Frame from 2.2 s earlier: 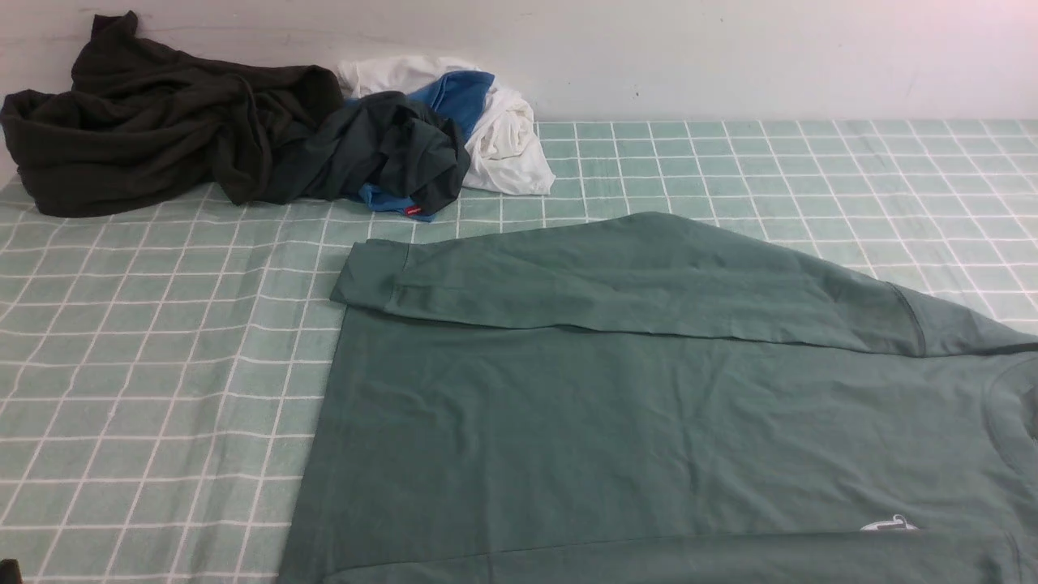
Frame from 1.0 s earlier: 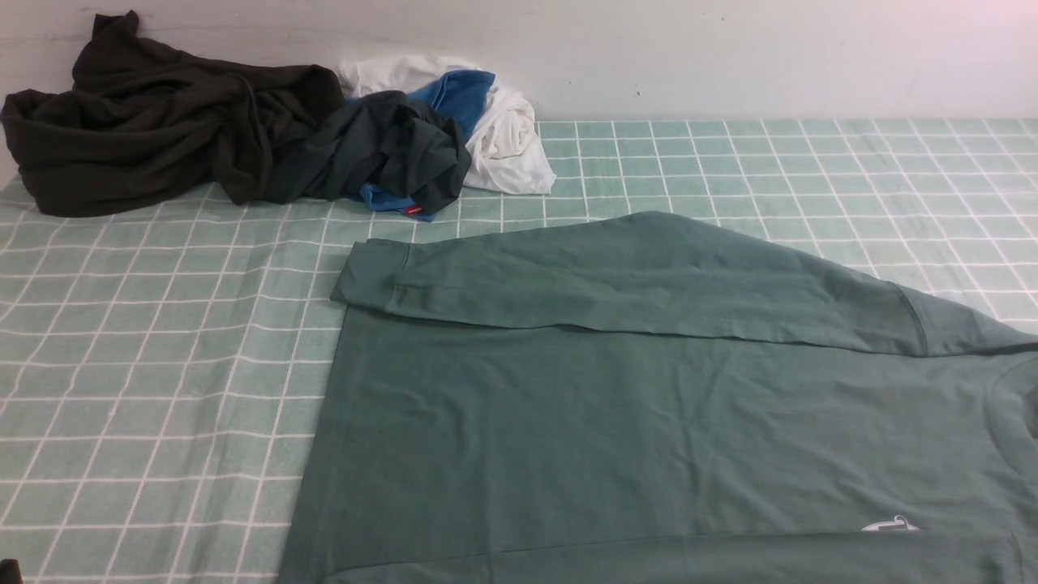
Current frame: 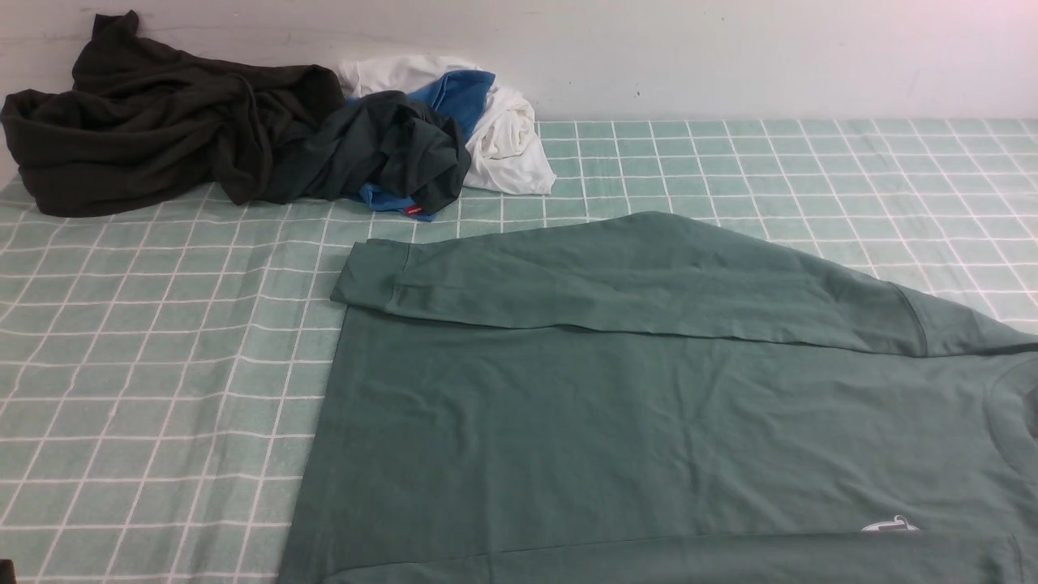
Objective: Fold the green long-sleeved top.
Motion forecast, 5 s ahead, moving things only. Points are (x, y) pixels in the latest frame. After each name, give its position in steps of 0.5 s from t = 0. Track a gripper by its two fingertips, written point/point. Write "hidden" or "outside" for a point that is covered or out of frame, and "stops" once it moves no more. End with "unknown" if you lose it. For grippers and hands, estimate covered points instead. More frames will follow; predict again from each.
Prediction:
robot's left gripper: (4, 578)/(4, 578) (2, 573)/(2, 573) (101, 563)/(101, 563) (114, 563)/(114, 563) outside (239, 567)/outside (319, 572)/outside (353, 455)/(355, 458) (383, 339)/(392, 349) (321, 250)/(371, 267) (354, 281)/(367, 283)
robot's right gripper: outside outside outside outside outside outside (964, 580)/(964, 580) (980, 540)/(980, 540) (1018, 513)/(1018, 513) (985, 445)/(987, 444) (950, 426)/(952, 425)

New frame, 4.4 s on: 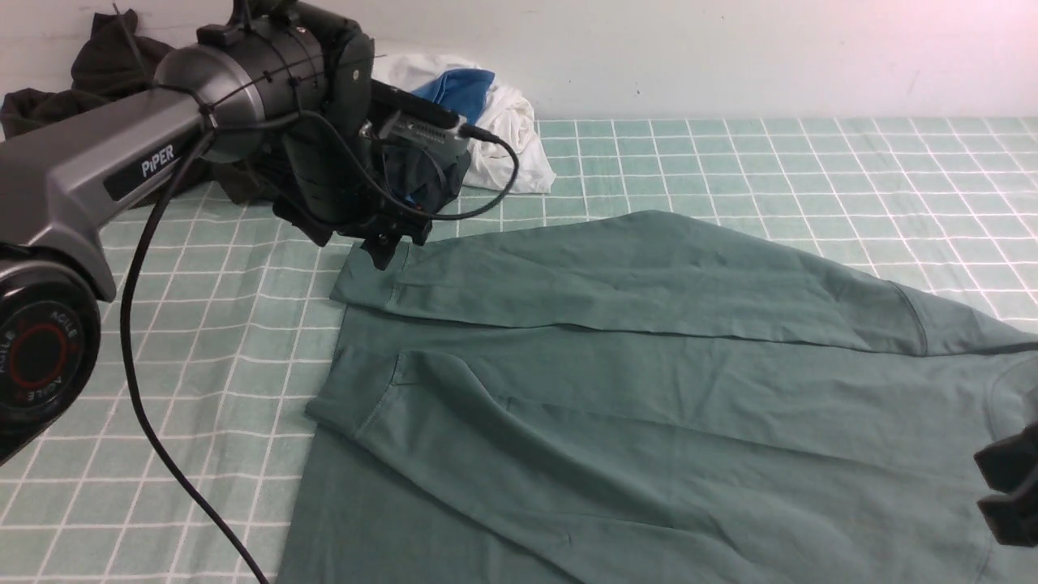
green long-sleeved top: (659, 420) (659, 420) (656, 417) (652, 414) (652, 425) (652, 435) (652, 435) (644, 436) (607, 453) stops
robot's left gripper: (335, 241)/(385, 263) (345, 279)/(371, 284) (360, 252)/(362, 253) (313, 329)/(317, 330) (263, 528)/(310, 552) outside outside outside outside outside outside
robot's right gripper: (997, 471)/(998, 471) (957, 420)/(959, 419) (945, 430)/(947, 430) (955, 420)/(958, 419) (961, 532)/(980, 515) (940, 562)/(978, 524) (938, 560)/(976, 522) outside/(961, 541) outside outside outside

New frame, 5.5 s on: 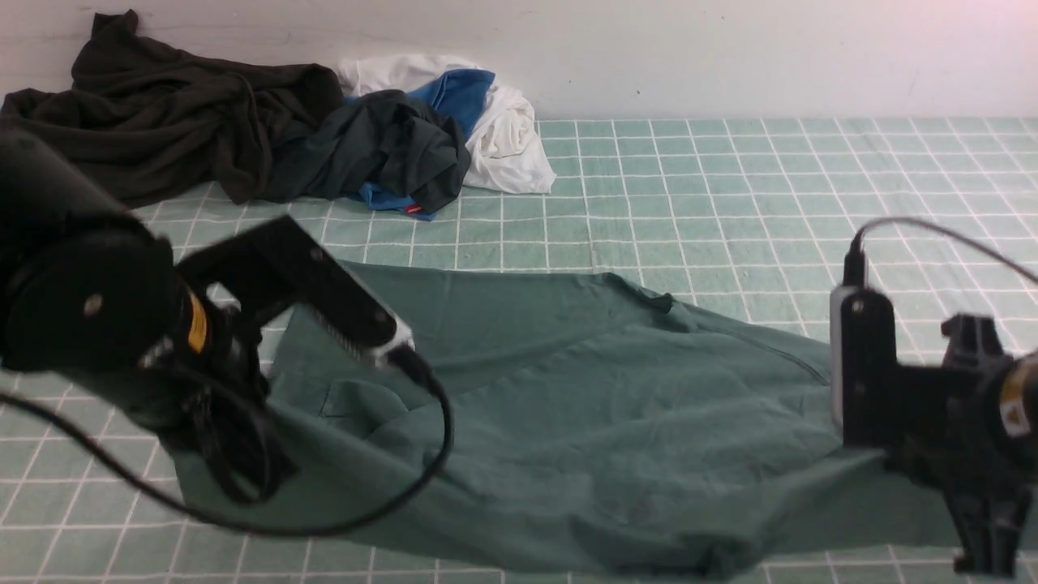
green long-sleeved top: (574, 428) (603, 355) (613, 376) (611, 375) (604, 368) (602, 370) (602, 370) (603, 370) (688, 350) (627, 361) (565, 372)
robot's left gripper: (229, 413)/(231, 416) (290, 221)/(293, 224) (257, 190)/(308, 218) (297, 226)/(302, 228) (268, 220)/(268, 220) (281, 451)/(281, 451) (285, 453)/(285, 453) (284, 454)/(284, 454) (232, 332)/(232, 332) (110, 293)/(111, 293) (94, 414)/(94, 414)
robot's right gripper: (904, 464)/(904, 460) (835, 287)/(837, 284) (880, 256)/(925, 239) (665, 343)/(696, 329) (733, 214)/(767, 208) (957, 338)/(989, 334) (1036, 422)/outside (1008, 436)/outside outside (532, 215)/(537, 212) (380, 322)/(426, 285)

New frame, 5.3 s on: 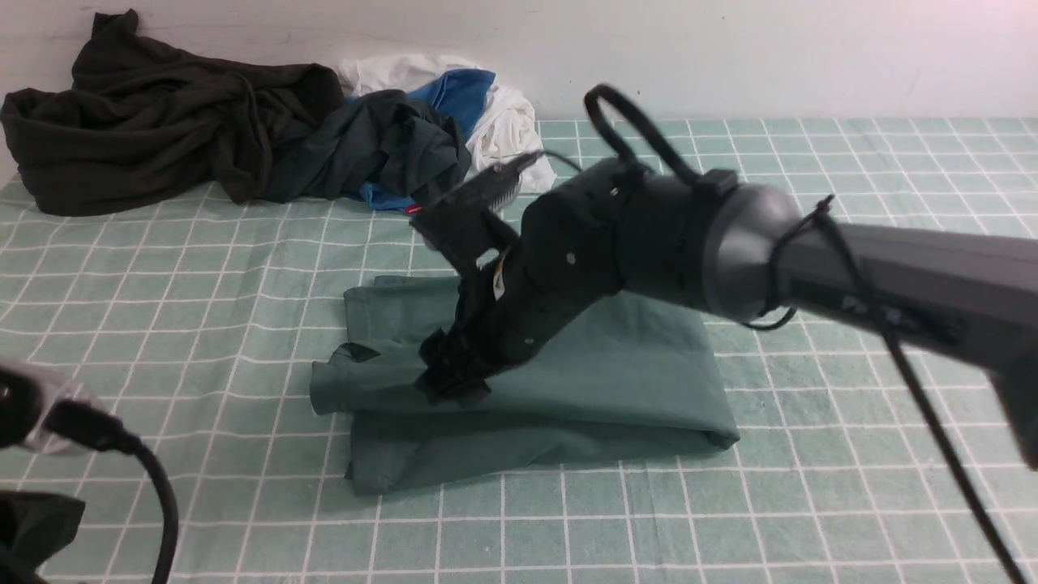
robot's left gripper: (62, 514)/(63, 514) outside outside outside outside outside outside outside outside (17, 580)/(17, 580) (18, 580)/(18, 580)
robot's right gripper: (439, 382)/(487, 343) (473, 337)/(516, 299) (731, 338)/(741, 327) (929, 465)/(929, 464) (1024, 426)/(1024, 426) outside outside stops

